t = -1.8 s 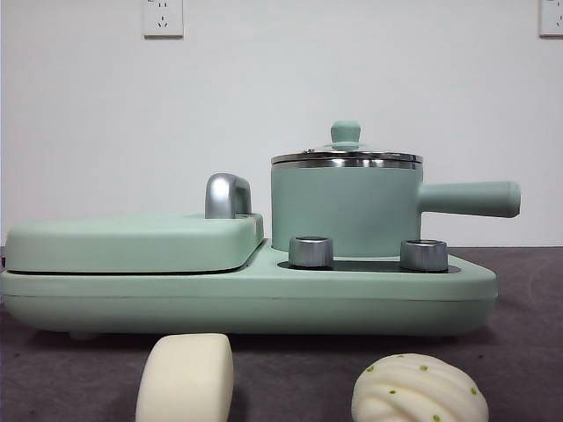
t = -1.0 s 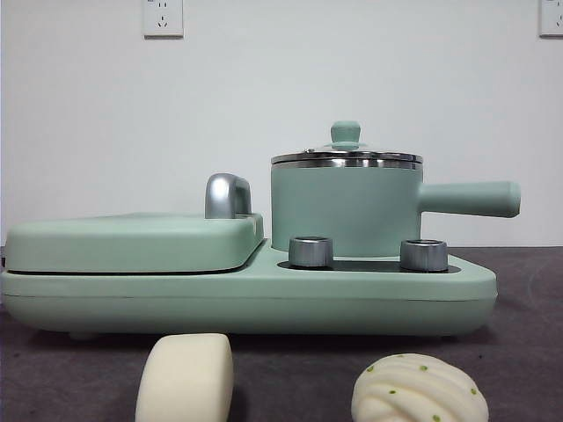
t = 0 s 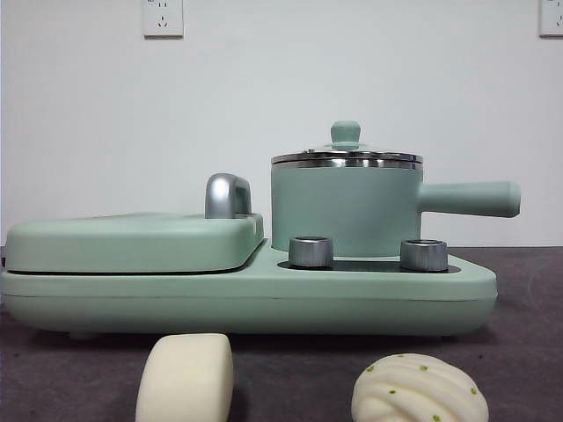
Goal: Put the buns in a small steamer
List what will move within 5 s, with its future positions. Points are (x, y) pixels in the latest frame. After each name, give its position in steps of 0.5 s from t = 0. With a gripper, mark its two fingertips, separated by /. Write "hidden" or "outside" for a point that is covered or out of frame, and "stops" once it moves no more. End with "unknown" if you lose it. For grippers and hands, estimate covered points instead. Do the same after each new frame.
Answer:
glass lid with green knob: (347, 149) (347, 149) (347, 149) (347, 149) (347, 149) (347, 149) (346, 147) (337, 127) (255, 99) (198, 94) (176, 96)
left gripper: outside (123, 18)/(156, 0) (207, 60)/(254, 10) (268, 107)/(324, 61) (306, 133)/(363, 109) (323, 139)/(367, 128) (330, 140)/(361, 136) (322, 113)/(352, 108) (244, 85)/(270, 83) (189, 81)/(213, 80) (168, 84)/(192, 82)
right gripper: outside outside outside outside outside outside outside outside (339, 0)/(416, 67) (227, 119)/(336, 172) (140, 304)/(282, 314)

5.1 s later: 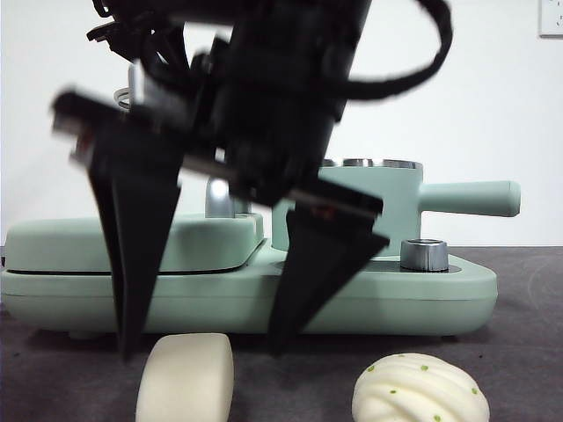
glass lid with green knob: (172, 97) (172, 97) (170, 97) (163, 97) stops
plain white rectangular bun: (185, 383) (194, 358) (197, 240) (267, 98) (323, 130) hidden hidden hidden hidden hidden hidden
left gripper: (165, 84)/(188, 83) (164, 84)/(189, 83) (162, 84)/(187, 83) (155, 85)/(179, 84) stops
right gripper: (126, 359)/(274, 353) (159, 350)/(240, 351) (172, 224)/(234, 233) (250, 82)/(292, 94) (309, 127)/(340, 130) (311, 177)/(337, 179) (302, 185)/(346, 189) (285, 171)/(352, 180) (292, 116)/(360, 127) (315, 42)/(388, 60) (390, 48)/(470, 71)

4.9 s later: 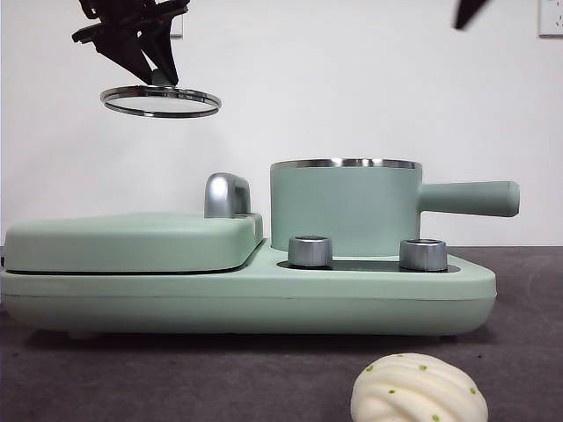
swirled bun with green specks: (421, 397) (421, 397) (421, 397) (416, 398) (390, 326) (354, 139) (352, 74) (364, 137) hidden hidden hidden
right gripper: (383, 0)/(458, 29) (419, 232)/(516, 231) (399, 339)/(493, 322) (387, 420)/(469, 395) (375, 335)/(438, 315) (339, 134)/(396, 134) (340, 71)/(383, 77) (351, 137)/(384, 138) (354, 186)/(386, 185) (352, 195)/(395, 193) (346, 163)/(399, 163)

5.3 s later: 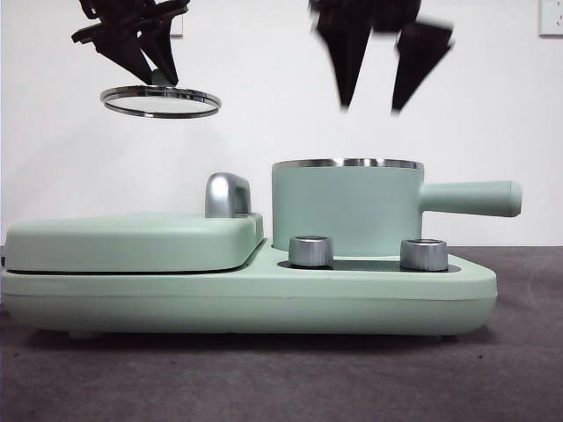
glass lid with green knob: (161, 98) (160, 98) (177, 99) (237, 94) (311, 93) (341, 133) (347, 143) (347, 149) stops
left gripper: (152, 85)/(176, 84) (151, 86)/(176, 85) (167, 85)/(193, 84) (224, 76)/(253, 75) (295, 71)/(326, 71) (326, 115)/(359, 114) (332, 131)/(363, 129) (324, 133)/(361, 124) (293, 98)/(356, 69) outside outside
right gripper: (345, 109)/(396, 113) (390, 4)/(447, 15) outside outside outside outside outside outside outside outside outside

